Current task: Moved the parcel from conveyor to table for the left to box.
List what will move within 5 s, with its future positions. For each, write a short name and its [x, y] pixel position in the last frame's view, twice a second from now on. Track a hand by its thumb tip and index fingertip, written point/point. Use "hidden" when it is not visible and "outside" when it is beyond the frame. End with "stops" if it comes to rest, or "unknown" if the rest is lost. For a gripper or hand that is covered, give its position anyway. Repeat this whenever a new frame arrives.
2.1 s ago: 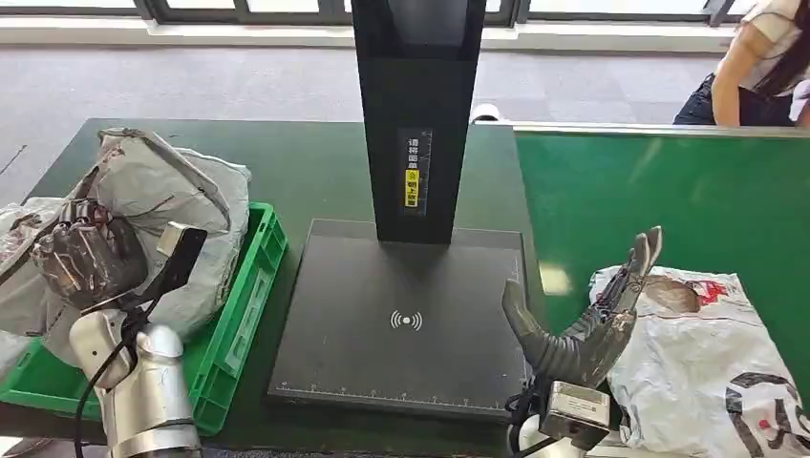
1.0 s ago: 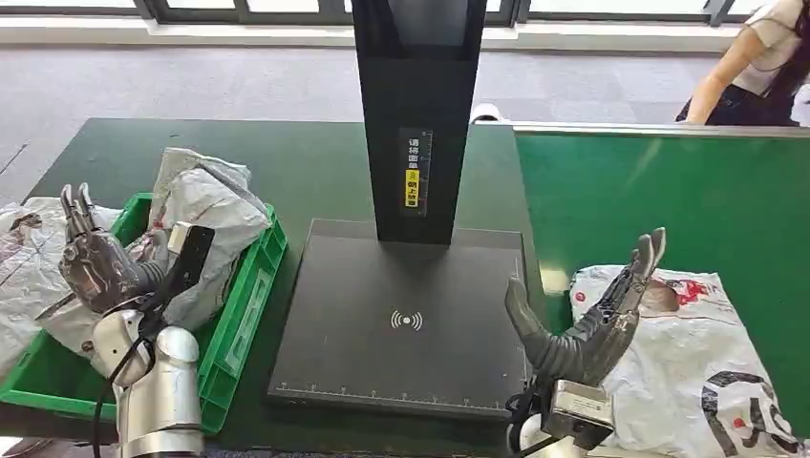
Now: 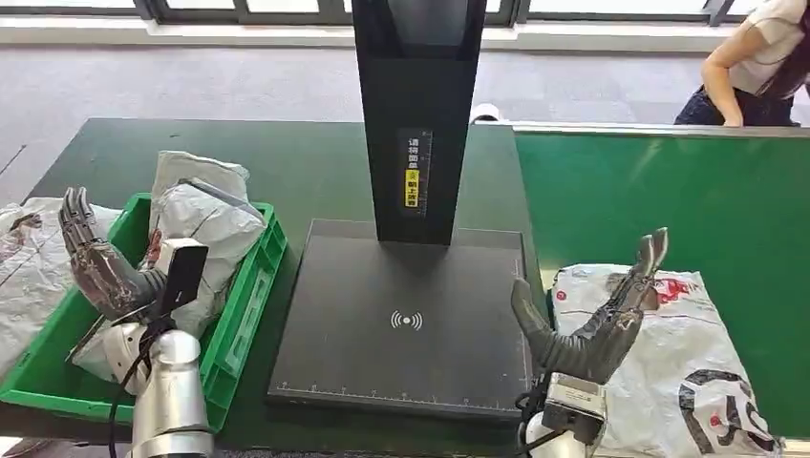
white parcel bag with black logo: [656, 361] [648, 359] [648, 359] [646, 358] [641, 358] [641, 346] [667, 307] [634, 265] [527, 257] [446, 273] [399, 290]
left robot hand: [175, 247]/[84, 189] [259, 228]/[166, 171] [302, 244]/[221, 170] [313, 253]/[236, 175] [315, 258]/[239, 180] [316, 261]/[240, 181] [319, 261]/[243, 180] [323, 256]/[247, 174] [332, 249]/[258, 165] [338, 247]/[264, 162] [339, 248]/[264, 163]
right robot hand: [519, 281]/[648, 238] [568, 296]/[659, 256] [595, 326]/[660, 299] [605, 347]/[646, 334] [609, 354]/[639, 349] [614, 345]/[648, 336] [645, 318]/[683, 306] [617, 288]/[652, 271] [512, 279]/[535, 256] [434, 292]/[445, 264] [389, 310]/[394, 275]
human hand (person's right) on the left: [726, 128]/[734, 134] [690, 121]/[676, 124] [704, 120]/[692, 125] [699, 121]/[683, 124] outside outside outside outside outside outside outside

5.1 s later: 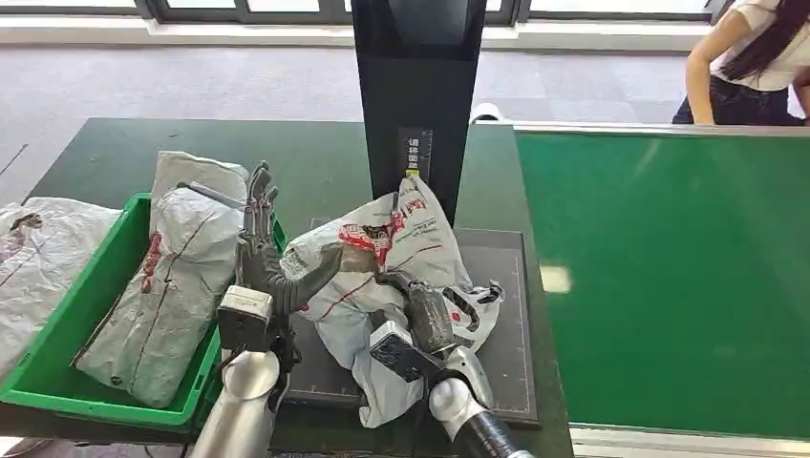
white parcel bag with black logo: [390, 294] [393, 307] [396, 321] [399, 327] stops
left robot hand: [339, 248]/[265, 163] [340, 251]/[266, 166] [340, 253]/[268, 170] [352, 261]/[291, 179] [371, 273]/[329, 193] [387, 292]/[357, 214] [392, 298]/[364, 222] stops
right robot hand: [380, 314]/[383, 277] [398, 309]/[421, 249] [416, 304]/[458, 221] [447, 294]/[530, 210] [487, 280]/[624, 211] [526, 266]/[701, 223] [535, 263]/[717, 227] stops

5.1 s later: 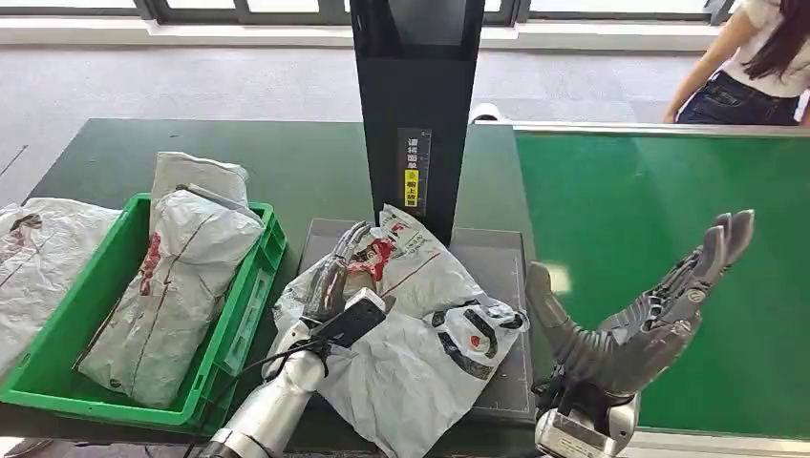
left robot hand: [392, 299]/[367, 224] [392, 299]/[367, 224] [392, 299]/[367, 224] [392, 299]/[367, 224] [392, 299]/[367, 224] [392, 299]/[367, 224] [392, 299]/[367, 224] [392, 299]/[367, 224] [394, 300]/[372, 228] [402, 305]/[391, 242] [402, 308]/[394, 249]
human hand (person's left, with bracelet) on the right: outside outside outside outside [683, 124]/[688, 134] outside outside outside outside [590, 129]/[594, 139] [589, 130]/[592, 140]

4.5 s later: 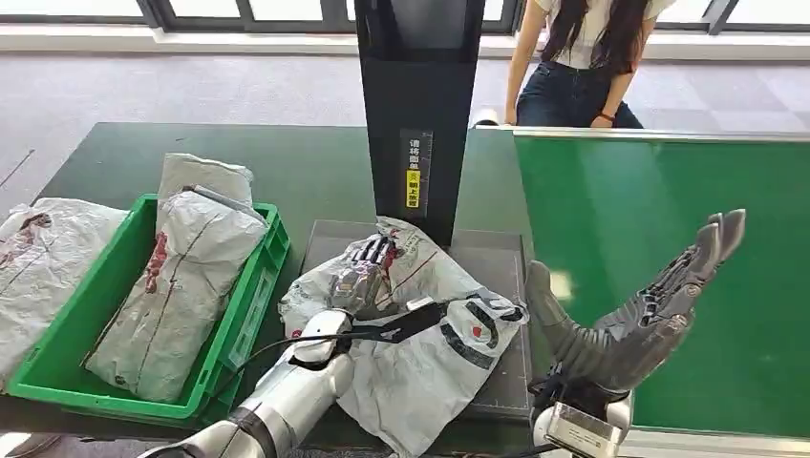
white parcel bag with black logo: [402, 330] [402, 333] [400, 341] [399, 342] [398, 340] [369, 308] [250, 201] [186, 192] [152, 224] [141, 243] [140, 248]
left robot hand: [402, 305]/[391, 242] [402, 308]/[394, 249] [395, 310]/[390, 276] [394, 311]/[389, 280] [392, 310]/[387, 278] [354, 282]/[341, 246] [215, 196]/[178, 153] [154, 196]/[110, 162] [114, 226]/[62, 207] [98, 241]/[41, 223] [85, 251]/[26, 230]
right robot hand: [535, 262]/[710, 225] [534, 262]/[708, 224] [533, 262]/[707, 224] [533, 262]/[707, 224] [533, 262]/[706, 224] [536, 265]/[708, 227] [549, 271]/[720, 237] [551, 272]/[724, 238] stops
human hand (person's right) on the left: [516, 123]/[509, 130] [517, 119]/[510, 127] [526, 94]/[518, 106] [542, 60]/[536, 72] [543, 62]/[537, 73] [544, 55]/[537, 67] [543, 54]/[536, 65] [536, 59]/[530, 70] [546, 16]/[541, 25] outside outside
human hand (person's left, with bracelet) on the right: [590, 129]/[594, 139] [589, 130]/[592, 140] outside outside outside outside outside outside [607, 99]/[605, 110] [629, 80]/[628, 92] [632, 75]/[632, 87]

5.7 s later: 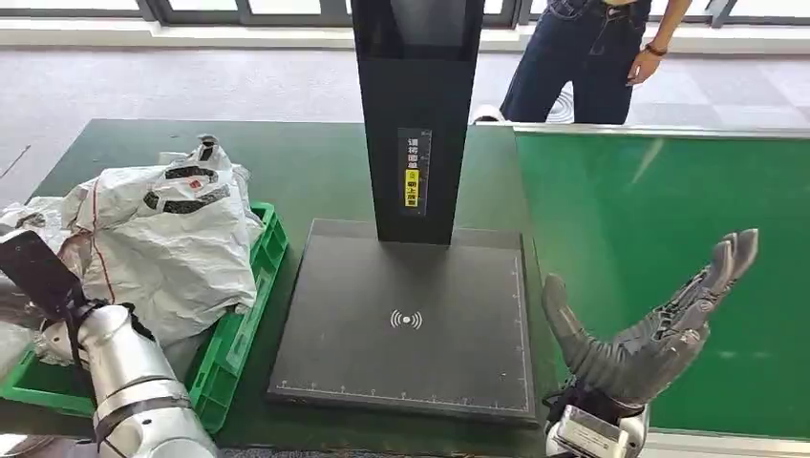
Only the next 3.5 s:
crumpled grey-white parcel bag: [166, 280] [166, 280] [166, 280] [166, 280] [167, 282] [168, 283] [139, 154] hidden
white parcel bag with black logo: [142, 253] [140, 255] [140, 257] [134, 265] [123, 279] [111, 294] [65, 157] [345, 44]
left robot hand: [66, 266]/[6, 240] [120, 219]/[47, 186] [178, 187]/[80, 150] [228, 205]/[129, 158] [285, 240]/[208, 178] [342, 276]/[286, 199] [349, 282]/[297, 205] [349, 281]/[296, 207]
right robot hand: [552, 276]/[724, 242] [555, 276]/[724, 244] [560, 277]/[727, 246] [542, 281]/[692, 247] [510, 286]/[632, 247] [478, 292]/[572, 247] [481, 293]/[577, 250] [477, 295]/[570, 251]
human hand (person's left, with bracelet) on the right: [629, 75]/[628, 86] [609, 74]/[610, 86] [525, 66]/[526, 77] outside outside outside [342, 82]/[350, 97] outside

